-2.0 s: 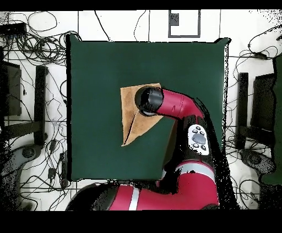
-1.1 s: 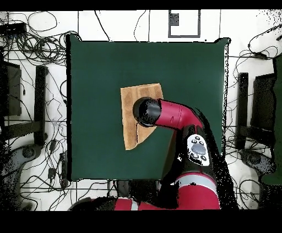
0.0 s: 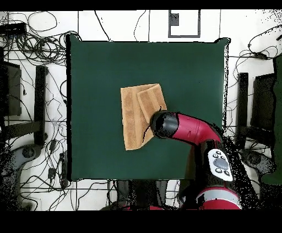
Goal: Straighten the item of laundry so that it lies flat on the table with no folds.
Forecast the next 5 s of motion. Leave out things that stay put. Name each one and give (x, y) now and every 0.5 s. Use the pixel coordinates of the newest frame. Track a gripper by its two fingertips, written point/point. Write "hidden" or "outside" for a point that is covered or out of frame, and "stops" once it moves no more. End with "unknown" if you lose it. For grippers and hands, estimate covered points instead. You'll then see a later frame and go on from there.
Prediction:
tan striped towel: (143, 115) (144, 116) (145, 117) (147, 119) (149, 121) stops
gripper: (164, 120)/(164, 120) (169, 126)/(169, 126) (170, 128)/(170, 128) (172, 131)/(172, 131) (175, 135)/(175, 135) (174, 135)/(182, 137) (178, 137)/(186, 139) (180, 134)/(188, 136) (191, 133)/(200, 135) (197, 135)/(206, 138) (190, 126)/(199, 128)

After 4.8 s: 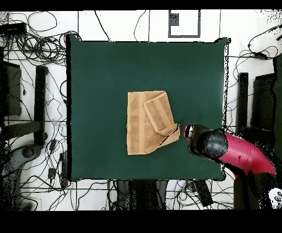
gripper: (192, 129)/(201, 131) (187, 121)/(196, 123) (184, 117)/(193, 119) (177, 113)/(187, 114) (169, 106)/(179, 107) (162, 100)/(172, 101) (159, 101)/(168, 102) (160, 104)/(169, 105) (162, 106)/(171, 107) (162, 106)/(171, 107) (160, 109)/(169, 110)

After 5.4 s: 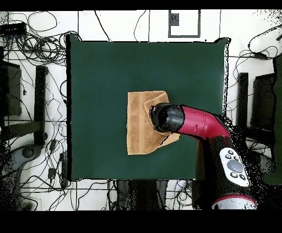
gripper: (159, 111)/(168, 112) (158, 114)/(167, 115) (157, 116)/(166, 118) (157, 118)/(166, 120) (157, 121)/(166, 122) (158, 124)/(167, 125) (161, 125)/(170, 126) (164, 126)/(173, 128) (165, 126)/(174, 128) (167, 128)/(176, 129) (168, 131)/(177, 133)

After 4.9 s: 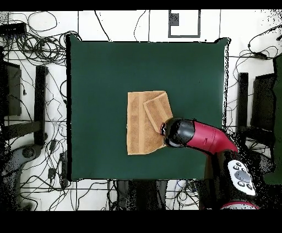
gripper: (168, 130)/(177, 132) (165, 135)/(174, 136) (164, 143)/(173, 145) (167, 145)/(176, 147) (170, 144)/(179, 146) (173, 146)/(182, 148) (173, 146)/(182, 148) (176, 141)/(185, 143) (179, 137)/(188, 139) (179, 135)/(188, 137) (180, 133)/(189, 135)

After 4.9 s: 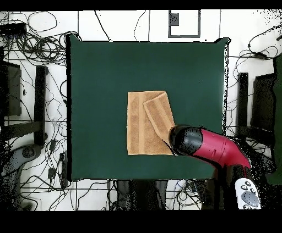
gripper: (180, 134)/(189, 136) (179, 132)/(188, 134) (176, 131)/(185, 133) (173, 131)/(182, 133) (167, 129)/(176, 131) (164, 129)/(172, 130) (161, 129)/(170, 130) (161, 129)/(170, 129) (166, 130)/(175, 130) (165, 130)/(174, 129) (164, 128)/(173, 126)

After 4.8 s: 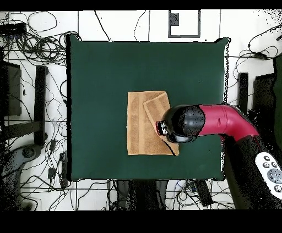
gripper: (163, 129)/(173, 127) (166, 128)/(175, 124) (167, 126)/(176, 122) (168, 126)/(176, 122) (171, 129)/(179, 125) (177, 138)/(186, 134) (178, 143)/(186, 139) (175, 146)/(183, 142) (172, 146)/(180, 142) stops

